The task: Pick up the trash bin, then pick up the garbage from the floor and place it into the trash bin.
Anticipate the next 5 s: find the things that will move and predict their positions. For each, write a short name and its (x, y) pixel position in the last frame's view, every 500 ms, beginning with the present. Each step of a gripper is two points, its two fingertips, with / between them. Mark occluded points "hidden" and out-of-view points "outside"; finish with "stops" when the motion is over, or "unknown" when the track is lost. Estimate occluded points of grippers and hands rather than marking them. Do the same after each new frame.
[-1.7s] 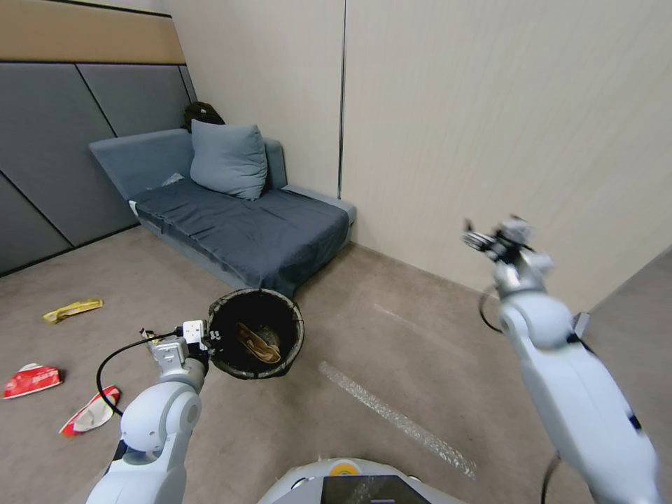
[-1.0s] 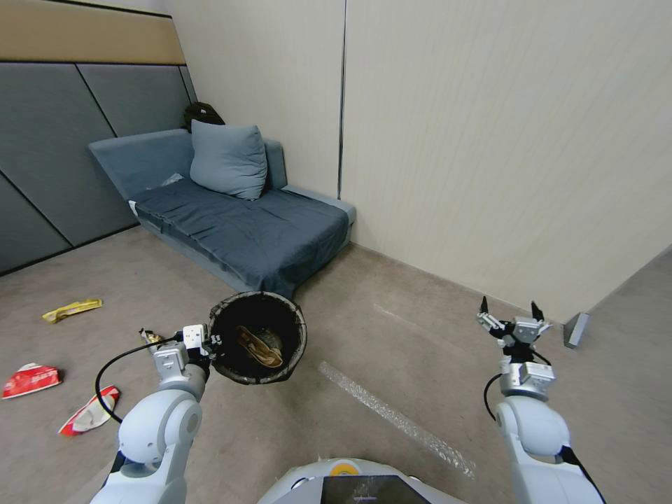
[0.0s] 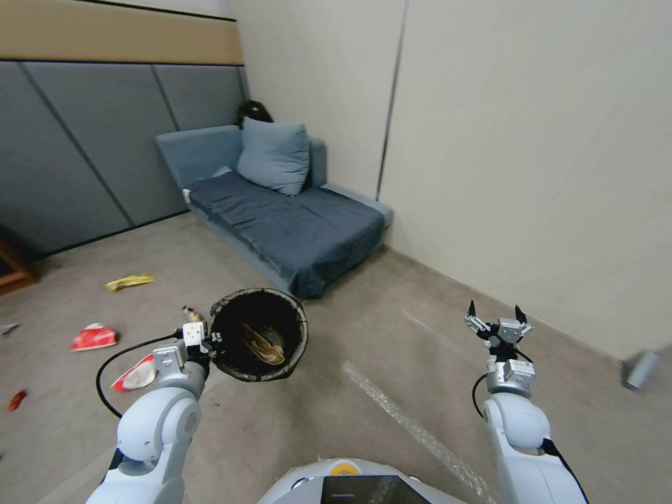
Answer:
multicolored snack wrapper: (196, 319) (238, 301) (285, 286) (317, 283) (349, 284) (361, 285) (362, 288) (365, 309) (370, 342) (375, 374) (375, 371)
crushed red and white paper cup: (138, 373) hidden hidden hidden (315, 298) (315, 298) (314, 302) (313, 327) (311, 363) (310, 400) (310, 398)
robot's right gripper: (515, 306)/(472, 301) (510, 306)/(467, 301) (507, 307)/(465, 302) (503, 307)/(461, 303) (500, 308)/(459, 304) (503, 307)/(461, 303) (500, 305)/(459, 301) (496, 305)/(455, 301) (494, 306)/(454, 302) (498, 302)/(456, 298) (483, 301)/(444, 299)

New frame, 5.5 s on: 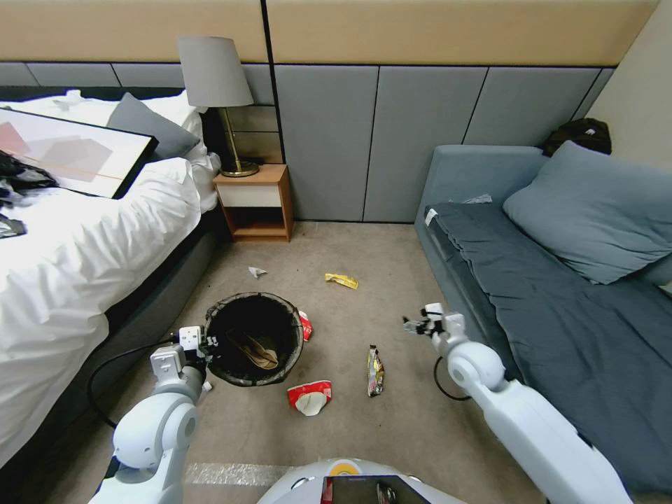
multicolored snack wrapper: (375, 371) (375, 371) (375, 371) (375, 371) (375, 371) (376, 371) (376, 370) (383, 359) (394, 334) (362, 289) (322, 255)
robot's right gripper: (429, 313)/(400, 319) (393, 329)/(369, 334) (391, 346)/(367, 349) (390, 360)/(365, 362) (377, 367)/(357, 368) (373, 372)/(367, 372) (372, 372)/(372, 372) (375, 361)/(375, 361) (389, 333)/(389, 334) (360, 282)/(359, 282) (300, 255)/(300, 255)

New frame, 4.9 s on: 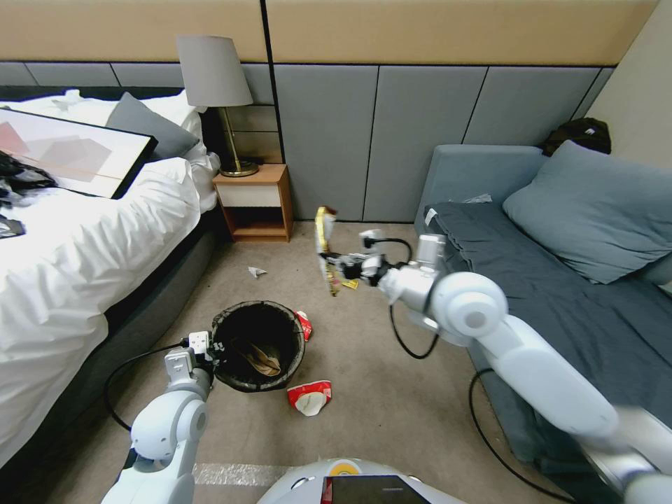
multicolored snack wrapper: (328, 250) (299, 278) (271, 305) (250, 334) (261, 361) (264, 360) (261, 358) stops
robot's right gripper: (312, 255)/(312, 255) (250, 276)/(250, 276) (238, 318)/(238, 318) (245, 332)/(245, 332) (256, 324)/(237, 334) (266, 319)/(232, 335) (325, 249)/(293, 257) (447, 246)/(413, 248) (444, 288)/(411, 293) (381, 308)/(356, 321) (354, 337)/(335, 356)

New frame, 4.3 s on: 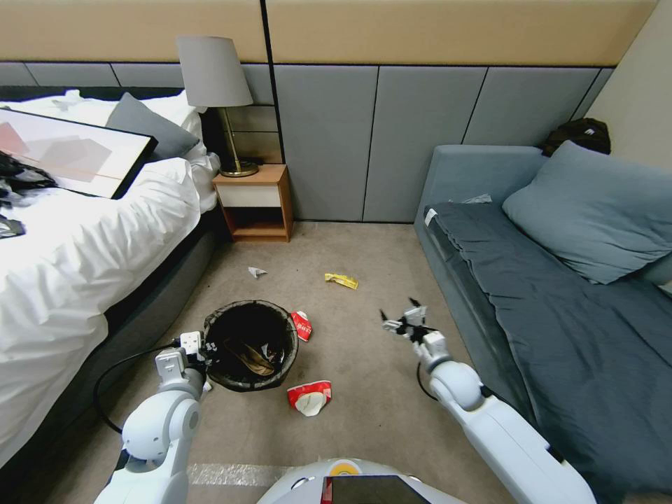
crushed red and white paper cup: (310, 398) (310, 398) (310, 398) (310, 398) (310, 398) (310, 398) (310, 398) (309, 399) (312, 397) (319, 391) (324, 385)
robot's right gripper: (402, 300)/(375, 312) (358, 329)/(338, 347) (349, 349)/(331, 368) (329, 352)/(311, 373) (313, 361)/(295, 385) (311, 372)/(294, 397) (317, 382)/(301, 407) (318, 385)/(302, 410) (320, 390)/(310, 403) (318, 393)/(317, 394) (320, 387)/(320, 387)

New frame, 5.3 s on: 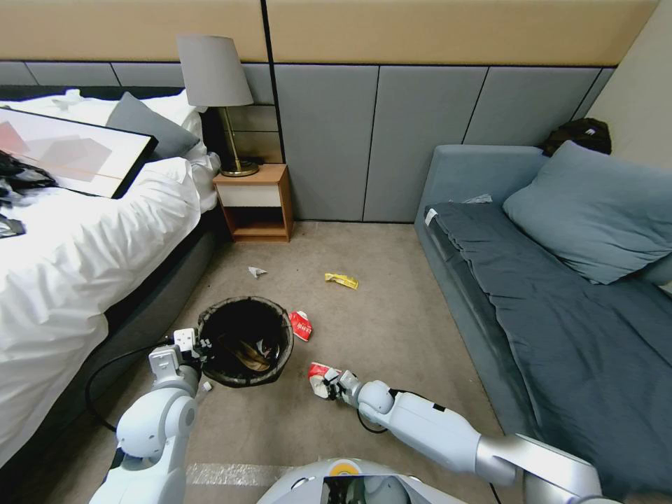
black lined trash bin: (246, 341) (253, 336) (260, 332) stops
multicolored snack wrapper: (257, 352) (266, 346) (274, 340) (276, 341) (274, 344) (272, 343) hidden hidden hidden (274, 344) (273, 342)
crushed red and white paper cup: (327, 381) (338, 338) (349, 294) (337, 248) (309, 216) (267, 268) (263, 312) (264, 324) (258, 321) (258, 340) (254, 332)
robot's left gripper: (205, 331)/(205, 331) (208, 319)/(209, 319) (216, 319)/(216, 319) stops
robot's right gripper: (324, 381)/(324, 381) (334, 358)/(334, 358) (346, 295)/(346, 296) (360, 233)/(360, 233) (298, 220)/(298, 220) (258, 281)/(258, 282) (265, 320)/(265, 320) (267, 328)/(266, 328) (262, 319)/(253, 324) (279, 310)/(255, 324) (289, 311)/(260, 327)

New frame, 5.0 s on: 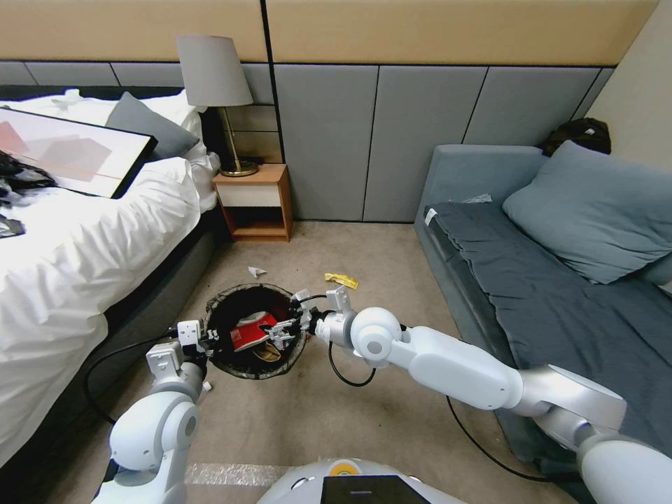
robot's right gripper: (289, 311)/(260, 327) (293, 290)/(262, 305) (323, 222)/(287, 231) (463, 192)/(421, 200) (484, 249)/(442, 252) (477, 265)/(438, 266) (470, 270)/(432, 271) (466, 272)/(428, 273) (462, 276)/(425, 276) stops

